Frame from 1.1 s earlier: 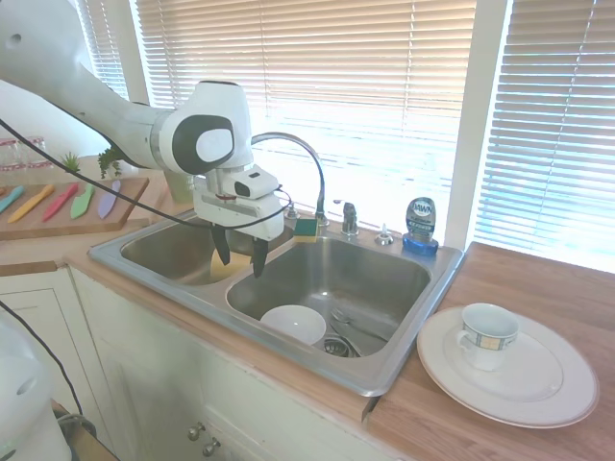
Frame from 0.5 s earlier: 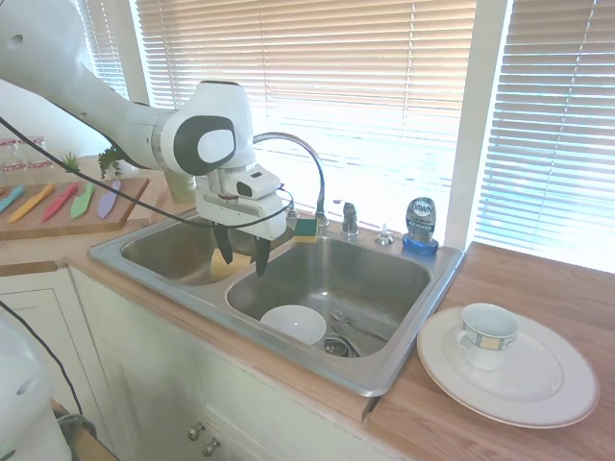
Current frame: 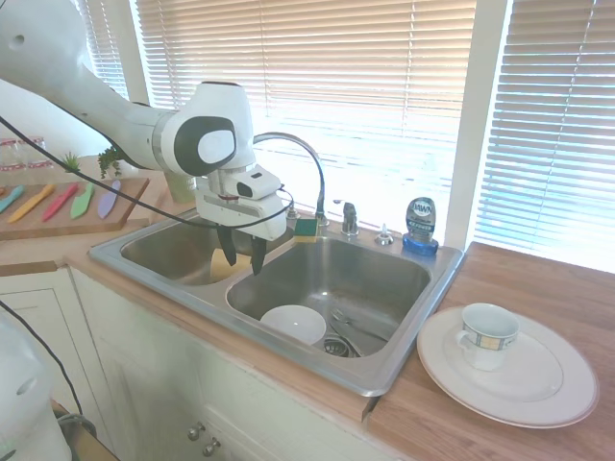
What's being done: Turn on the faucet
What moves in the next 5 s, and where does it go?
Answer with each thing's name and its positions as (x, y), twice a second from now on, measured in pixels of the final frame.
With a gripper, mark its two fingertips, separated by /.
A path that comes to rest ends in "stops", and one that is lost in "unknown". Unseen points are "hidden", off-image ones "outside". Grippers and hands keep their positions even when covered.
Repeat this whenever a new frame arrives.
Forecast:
gripper: (262, 275)/(235, 264) (256, 273)/(241, 267) (254, 272)/(253, 271) (279, 265)/(279, 265) (311, 244)/(311, 244) (329, 226)/(329, 226) (339, 214)/(339, 214) (347, 203)/(347, 203) (346, 203)/(346, 203) (333, 235)/(333, 235) (296, 235)/(296, 235)

